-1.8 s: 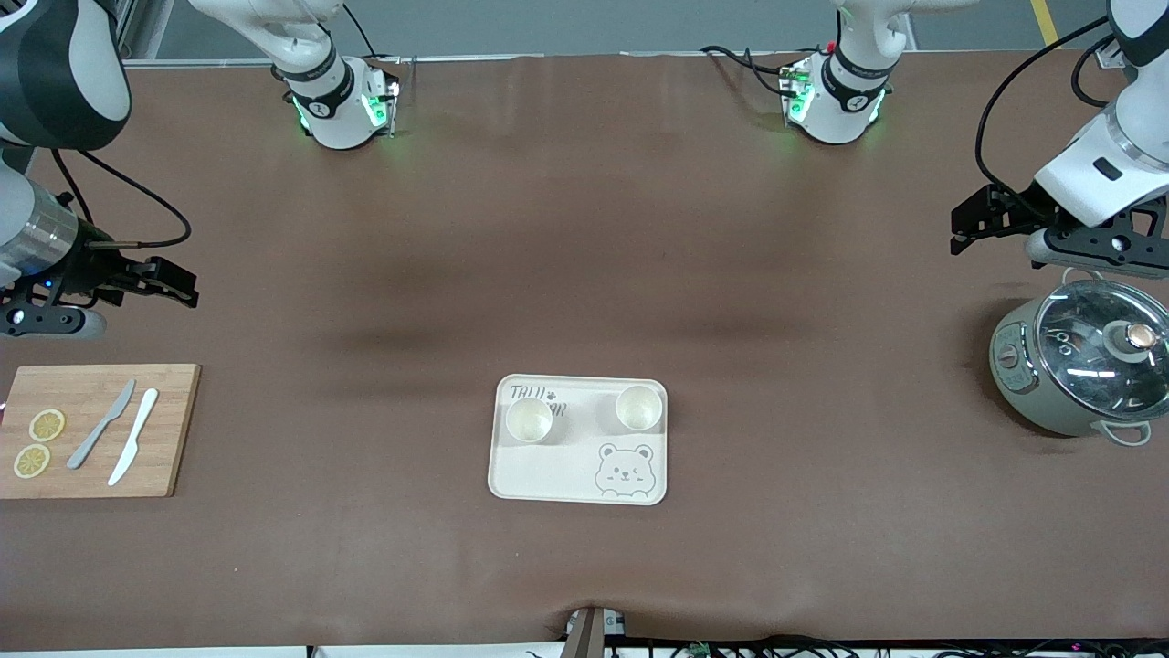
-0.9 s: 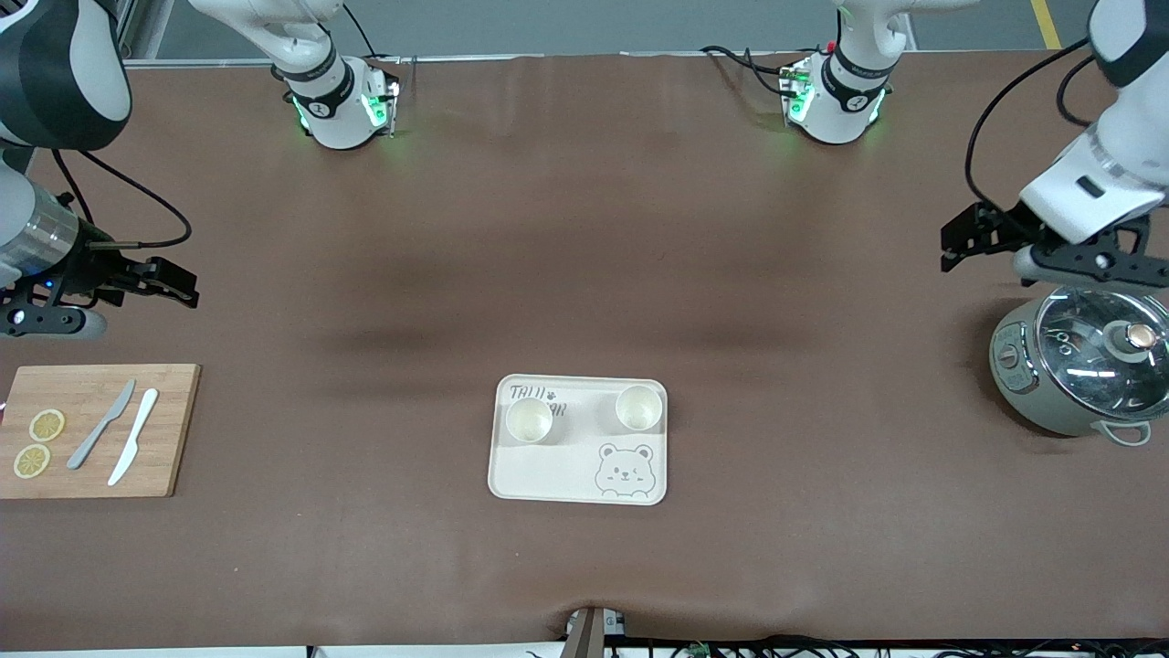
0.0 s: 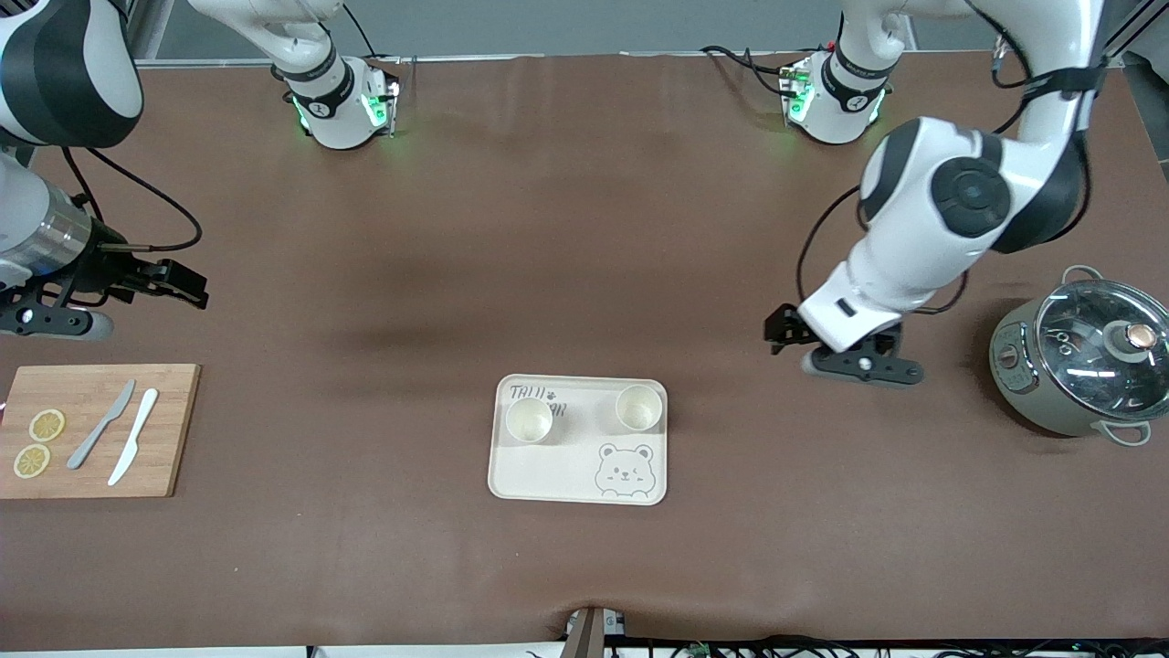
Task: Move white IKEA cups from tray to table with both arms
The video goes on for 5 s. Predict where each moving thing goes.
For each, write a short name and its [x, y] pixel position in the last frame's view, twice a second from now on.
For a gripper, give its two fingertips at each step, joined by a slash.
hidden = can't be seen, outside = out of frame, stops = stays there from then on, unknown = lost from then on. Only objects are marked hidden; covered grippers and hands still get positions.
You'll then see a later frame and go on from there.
robot's left gripper: [775, 349]/[837, 359] [704, 362]/[762, 368] [672, 381]/[726, 386] [651, 386]/[703, 391] [646, 392]/[697, 396] [642, 402]/[693, 407] [640, 407]/[690, 412] [642, 410]/[678, 412] [656, 411]/[657, 411] [658, 413]/[660, 413] [669, 421]/[672, 421]
robot's right gripper: [136, 297]/[204, 302] [136, 297]/[203, 303] [137, 297]/[204, 303] [139, 298]/[206, 304] [141, 299]/[209, 304] [145, 299]/[212, 303] [145, 299]/[212, 304] [158, 305]/[222, 308] stops

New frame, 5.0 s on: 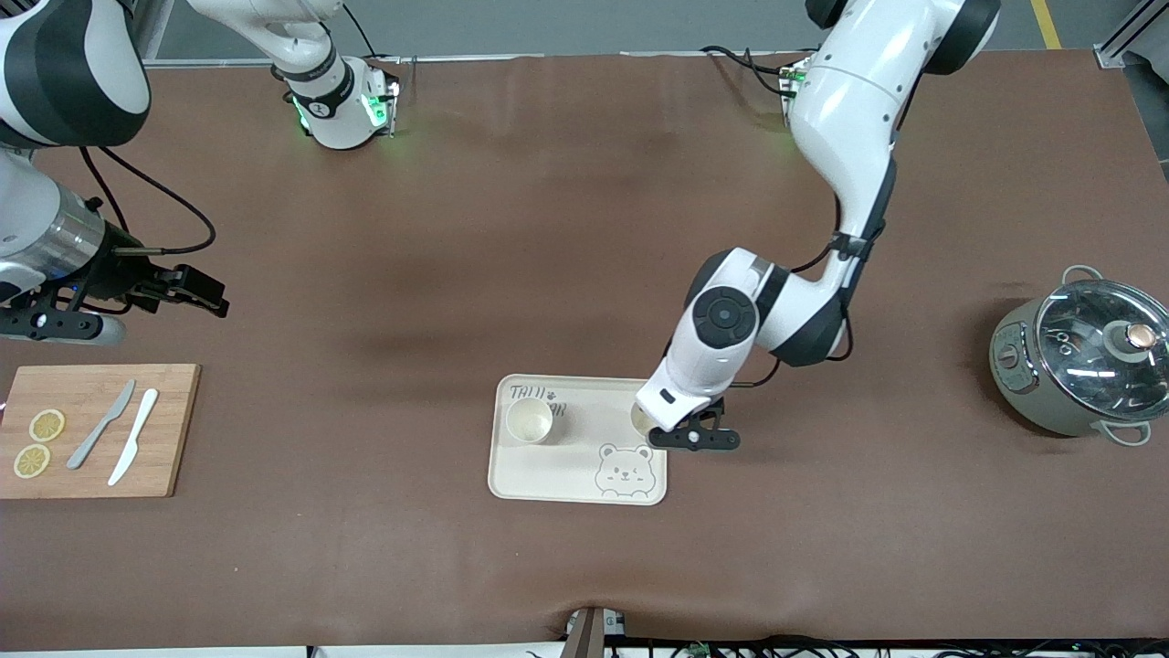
white cup: [652, 415] [724, 404] [768, 380] [821, 361] [845, 343] [871, 327] [885, 318] [889, 315] [884, 316] stops
robot's left gripper: [671, 421]/[673, 421] [743, 409]/[745, 409] [790, 387]/[791, 387] [842, 369]/[844, 369] [870, 353]/[872, 353] [890, 331]/[892, 331] [901, 323]/[903, 323] [908, 319]/[910, 320] [901, 321]/[903, 322] [896, 323]/[901, 324] [881, 319]/[914, 328]
robot's right gripper: [161, 307]/[224, 310] [161, 307]/[225, 310] [171, 309]/[235, 312] [240, 306]/[301, 317] [388, 320]/[439, 342] [454, 353]/[501, 381] [470, 382]/[513, 410] [471, 391]/[514, 418] [473, 398]/[514, 424] stops

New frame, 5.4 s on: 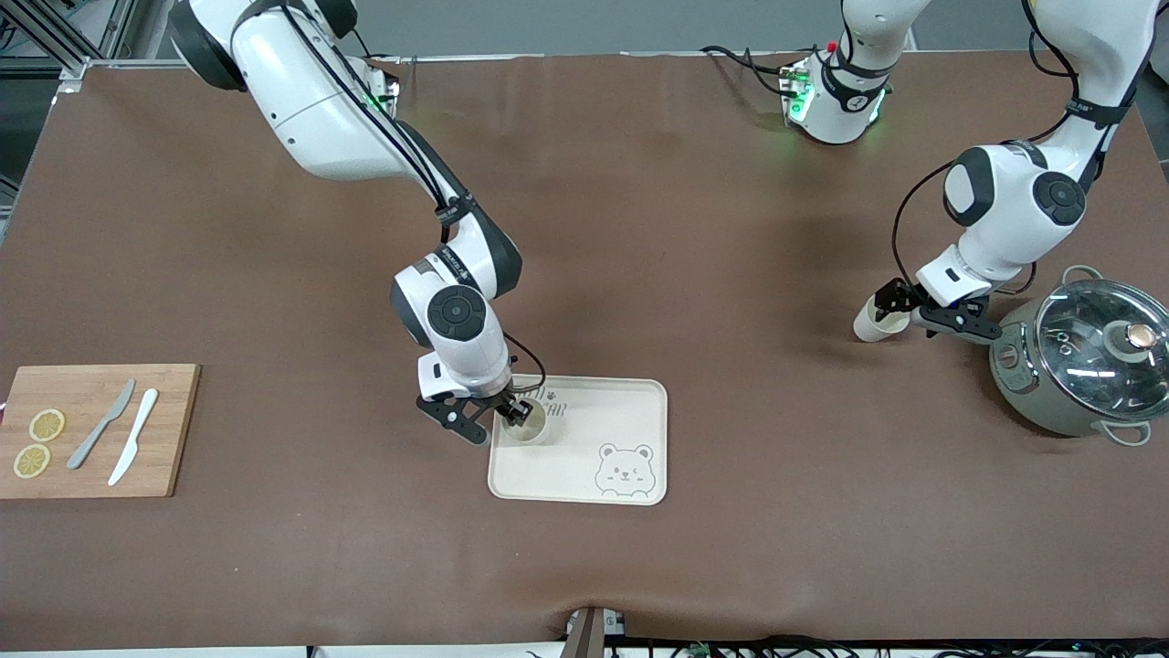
white cup: [526, 420] [520, 423] [519, 422] [519, 422] [511, 406] [455, 361] [318, 335] [283, 342] [278, 363] [302, 385] [310, 391]
robot's left gripper: [880, 319]/[928, 333] [890, 322]/[938, 335] [909, 300]/[962, 313] [939, 284]/[999, 299] [939, 283]/[1005, 297] [962, 270]/[1033, 285] [954, 262]/[1024, 277] [949, 262]/[1021, 276] [948, 256]/[1021, 270] stops
robot's right gripper: [489, 404]/[515, 420] [503, 414]/[507, 416] [505, 415]/[507, 416] [505, 415]/[507, 416] [499, 396]/[501, 397] [435, 351]/[438, 352] [278, 330]/[281, 330] [258, 344]/[261, 344] [255, 367]/[258, 367] [284, 389]/[286, 389] [293, 394]/[295, 394]

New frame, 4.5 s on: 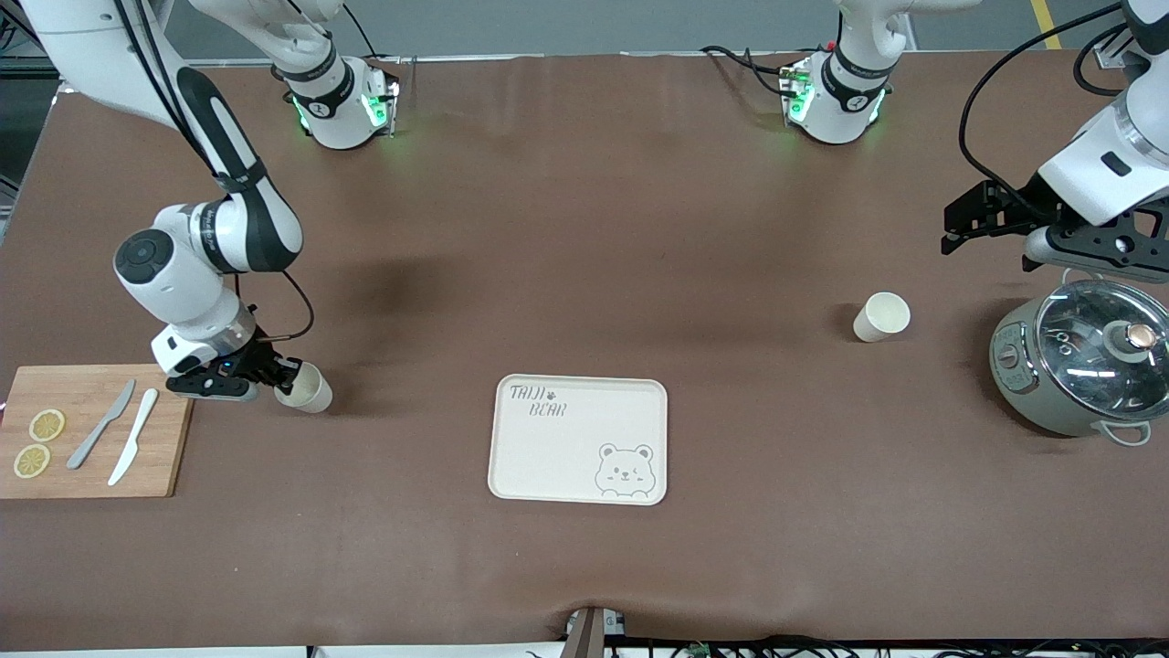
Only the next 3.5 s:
robot's right gripper: [285, 390]/[287, 390] [293, 394]/[295, 395] [296, 396]/[298, 396] [294, 395]/[304, 396] [271, 394]/[316, 396] [224, 365]/[278, 368] [155, 306]/[220, 308] [116, 270]/[188, 274]

